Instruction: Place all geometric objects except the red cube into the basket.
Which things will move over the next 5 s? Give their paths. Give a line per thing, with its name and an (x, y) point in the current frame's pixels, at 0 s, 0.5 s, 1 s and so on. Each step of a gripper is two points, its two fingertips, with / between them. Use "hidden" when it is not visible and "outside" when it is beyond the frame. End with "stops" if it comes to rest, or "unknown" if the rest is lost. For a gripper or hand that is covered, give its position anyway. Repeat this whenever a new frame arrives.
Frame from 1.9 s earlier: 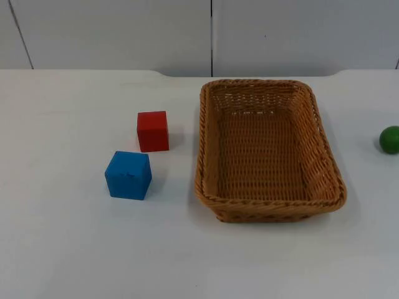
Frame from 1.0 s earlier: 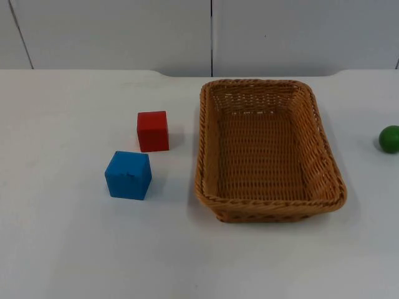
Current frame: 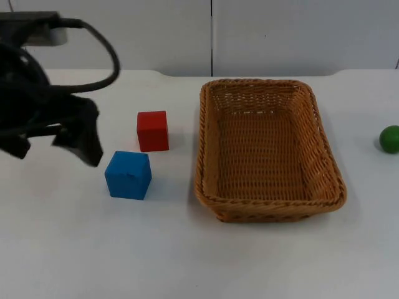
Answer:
blue cube: (128, 175) (128, 175) (126, 175) (142, 161) (190, 128) (230, 107) (237, 134) (244, 160) (246, 171) stops
left gripper: (22, 157)/(95, 165) (69, 162)/(132, 172) (99, 167)/(149, 178) (121, 156)/(159, 168) (170, 121)/(208, 135) (210, 93)/(251, 109) (217, 89)/(270, 112) (223, 86)/(290, 114) (174, 87)/(235, 111) (87, 90)/(130, 105) (0, 93)/(25, 100)

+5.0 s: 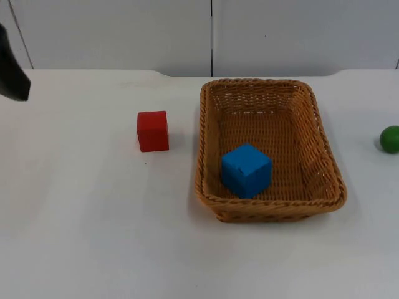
green ball: (393, 140) (393, 140) (393, 140) (393, 140) (393, 140) (393, 140) (394, 133) (388, 105) (335, 101) (283, 97) (261, 125)
right gripper: outside outside outside outside outside (374, 126)/(398, 125) (373, 135)/(398, 134) (375, 107)/(390, 104) (323, 104)/(342, 100) (270, 101)/(295, 95) (247, 130)/(274, 122)

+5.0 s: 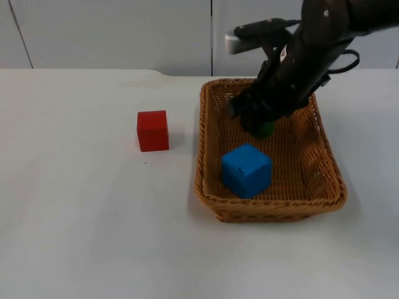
green ball: (261, 125) (264, 132) (265, 133) (253, 132) (249, 132) stops
right gripper: (247, 130)/(274, 122) (240, 102)/(289, 87) outside outside outside outside outside outside outside outside outside

